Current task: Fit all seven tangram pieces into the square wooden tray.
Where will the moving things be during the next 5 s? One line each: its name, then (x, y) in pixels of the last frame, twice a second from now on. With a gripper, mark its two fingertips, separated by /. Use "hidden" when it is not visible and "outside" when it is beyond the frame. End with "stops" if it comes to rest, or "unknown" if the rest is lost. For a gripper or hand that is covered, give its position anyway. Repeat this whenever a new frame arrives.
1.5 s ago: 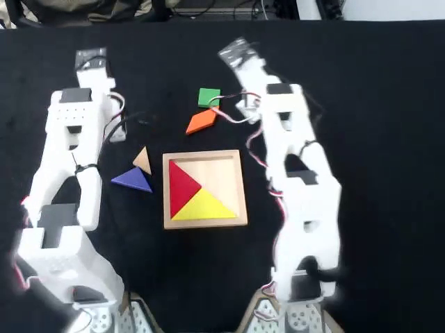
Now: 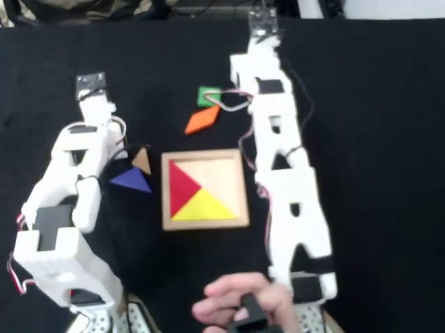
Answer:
left gripper: (106, 148)/(121, 146) (117, 138)/(131, 138) (127, 128)/(141, 130) (140, 118)/(155, 122) (168, 111)/(183, 116) (184, 109)/(202, 115) (193, 110)/(213, 117) (201, 112)/(224, 119) (201, 116)/(226, 122) (196, 122)/(220, 125) (184, 125)/(203, 127)
right gripper: (248, 99)/(261, 97) (261, 93)/(274, 92) (273, 87)/(287, 86) (288, 85)/(303, 85) (316, 98)/(331, 101) (319, 117)/(333, 120) (305, 141)/(319, 141) (291, 164)/(304, 163) (286, 174)/(298, 172) stops

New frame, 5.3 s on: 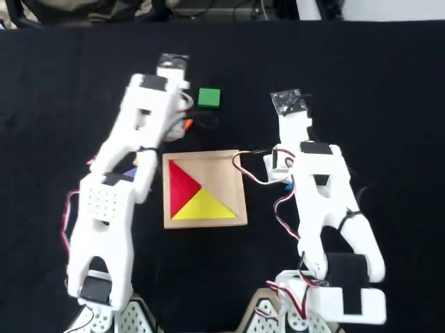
orange parallelogram: (174, 129) (173, 130) (173, 129) (174, 129) (178, 132) (178, 114) (194, 127) (207, 175) (213, 188) (219, 202) (223, 207)
left gripper: (165, 130)/(179, 133) (157, 129)/(168, 133) (160, 125)/(169, 137) (169, 122)/(175, 139) (173, 125)/(176, 141) (175, 108)/(179, 124) (192, 121)/(191, 138) (207, 167)/(195, 183) (214, 180)/(203, 195) (221, 193)/(210, 208) (220, 191)/(211, 206)
right gripper: (285, 175)/(298, 173) (285, 175)/(298, 173) (285, 175)/(298, 173) (285, 175)/(298, 173) (285, 175)/(298, 173) (285, 175)/(298, 173) (299, 170)/(312, 170) (308, 169)/(320, 170) (315, 169)/(327, 171) (321, 169)/(334, 172) (323, 169)/(335, 172)

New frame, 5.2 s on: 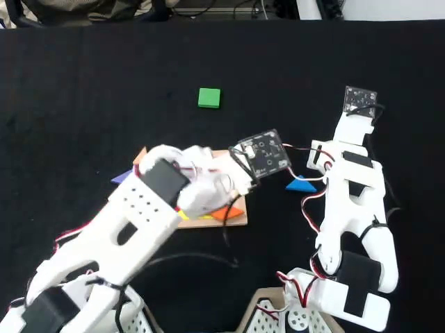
orange parallelogram: (225, 207) (225, 207) (226, 207) (226, 207) (227, 207) (231, 205) (232, 198) (233, 194) (231, 192) (230, 187) (231, 183)
square wooden tray: (204, 189) (204, 189) (204, 189) (204, 189) (204, 189) (204, 188) (204, 181) (204, 176) stops
large red triangle: (182, 188) hidden hidden hidden hidden (182, 187) (182, 182) stops
large yellow triangle: (204, 207) (204, 207) (204, 207) (204, 207) (204, 207) hidden hidden hidden hidden (207, 194) hidden
left gripper: (218, 189)/(211, 203) (215, 193)/(214, 205) (211, 197)/(216, 207) (209, 200)/(218, 209) (210, 200)/(219, 208) (214, 201)/(224, 208) (216, 195)/(226, 202) (216, 189)/(225, 196) (217, 191)/(227, 198) (224, 199)/(235, 205) (229, 196)/(239, 202)

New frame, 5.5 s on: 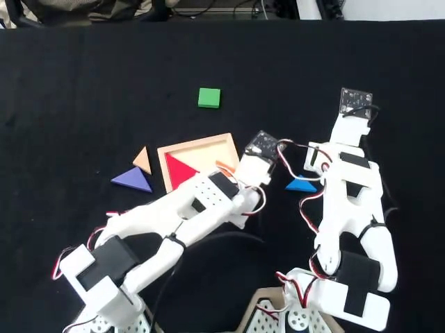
left gripper: (233, 194)/(243, 199) (228, 185)/(238, 191) (223, 177)/(234, 182) (223, 179)/(234, 184) (220, 179)/(231, 183) (217, 178)/(228, 182) (215, 176)/(226, 180) (213, 173)/(224, 177) (212, 163)/(223, 167) (213, 154)/(225, 158) (194, 154)/(207, 157)
right gripper: (319, 170)/(332, 173) (319, 170)/(332, 173) (319, 170)/(332, 173) (319, 170)/(332, 173) (319, 170)/(332, 173) (319, 170)/(332, 173) (319, 170)/(332, 173) (319, 170)/(332, 173) (319, 170)/(332, 173) (319, 170)/(332, 173) (303, 167)/(315, 168)

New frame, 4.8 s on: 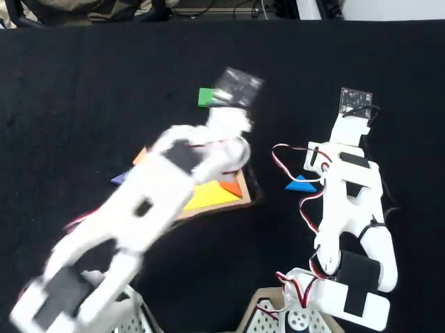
orange parallelogram: (227, 179) (227, 179) (227, 179) (226, 180) (227, 189) (235, 203) stops
square wooden tray: (202, 176) (202, 176) (202, 176) (202, 178) (203, 187) (210, 199) stops
large red triangle: hidden hidden (181, 179) (181, 181) (182, 190) (188, 200) stops
large yellow triangle: (207, 195) (207, 195) (207, 195) (207, 196) (208, 205) (212, 218) stops
left gripper: (214, 148)/(226, 153) (164, 162)/(180, 162) (114, 175)/(133, 172) (104, 178)/(124, 174) stops
right gripper: (319, 170)/(332, 173) (278, 163)/(289, 162) (236, 155)/(247, 151) (224, 153)/(235, 147) (230, 156)/(240, 152) (239, 166)/(249, 161) (247, 148)/(257, 142) (257, 111)/(267, 104) (245, 97)/(258, 92) (242, 91)/(259, 93) (235, 95)/(252, 104)

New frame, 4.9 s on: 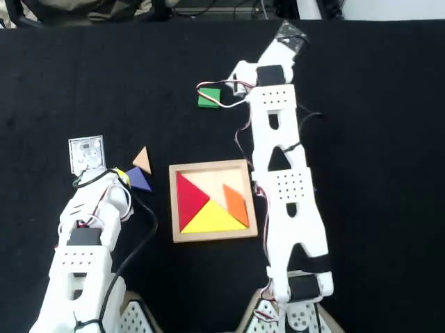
green square: (209, 98) hidden hidden hidden (218, 92) stops
right gripper: (238, 94)/(255, 103) (221, 100)/(240, 107) (204, 106)/(224, 112) (202, 112)/(223, 116) (245, 113)/(265, 119) (216, 106)/(240, 116) (187, 100)/(215, 113) (186, 103)/(211, 114) (201, 108)/(222, 114) (212, 105)/(233, 107) (222, 102)/(244, 100)

